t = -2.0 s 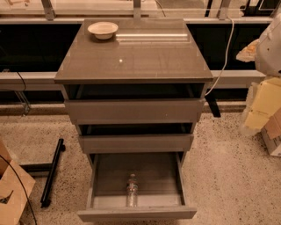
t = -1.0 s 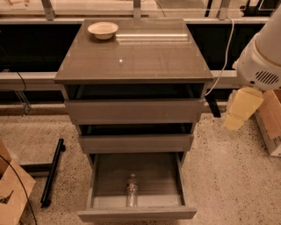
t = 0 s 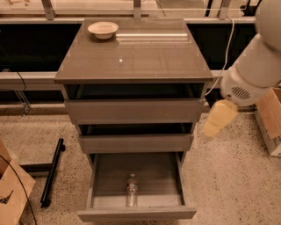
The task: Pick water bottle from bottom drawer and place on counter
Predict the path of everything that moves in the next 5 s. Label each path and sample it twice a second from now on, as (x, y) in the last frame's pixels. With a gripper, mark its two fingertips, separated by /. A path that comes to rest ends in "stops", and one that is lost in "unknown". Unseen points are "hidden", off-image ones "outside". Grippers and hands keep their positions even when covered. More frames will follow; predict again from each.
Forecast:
robot gripper: (205, 138)/(225, 86) (179, 143)/(211, 104) (171, 143)/(207, 112) (166, 147)/(201, 123) (158, 149)/(194, 133) (158, 150)/(195, 136) (149, 155)/(188, 149) (145, 158)/(183, 156) (140, 160)/(178, 162) (136, 163)/(172, 169) (130, 166)/(164, 177)

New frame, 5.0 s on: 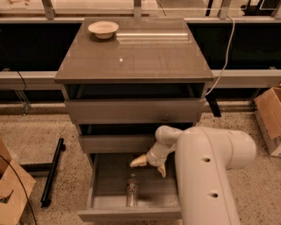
clear plastic water bottle: (132, 192) (132, 192) (132, 192) (132, 192) (132, 192) (134, 193) (134, 193) (145, 184) (157, 179) (170, 176) (176, 178)
robot gripper: (130, 166)/(164, 177) (128, 167)/(162, 178) (123, 169)/(155, 181) (119, 176)/(150, 190) (118, 186)/(148, 199) (122, 191)/(144, 202) (127, 195)/(138, 203) (137, 185)/(149, 192) (149, 179)/(161, 186) (162, 176)/(174, 184) (167, 179)/(181, 187)

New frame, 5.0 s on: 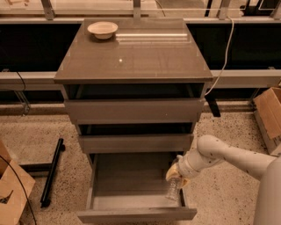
clear plastic water bottle: (176, 178) (178, 174) (183, 164) (189, 153) (193, 145) (193, 129) (188, 97) (175, 62) (157, 34) (159, 36) (155, 37)
robot gripper: (167, 179)/(181, 187) (169, 175)/(183, 181) (173, 167)/(188, 171) (177, 157)/(193, 159) (179, 150)/(196, 152) (179, 135)/(196, 136) (176, 104)/(194, 106) (163, 71)/(181, 72) (146, 44)/(165, 43) (149, 46)/(167, 45) (145, 47)/(163, 45)

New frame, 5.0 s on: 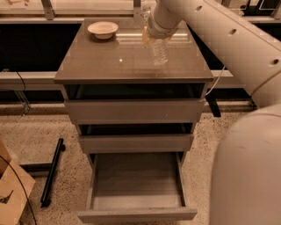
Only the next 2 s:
clear plastic water bottle: (155, 37) (157, 42) (157, 43) (153, 49) (152, 55)
robot gripper: (145, 47)/(163, 45) (148, 50)/(165, 48) (149, 52)/(166, 49) (139, 54)/(170, 49) (130, 54)/(177, 47)

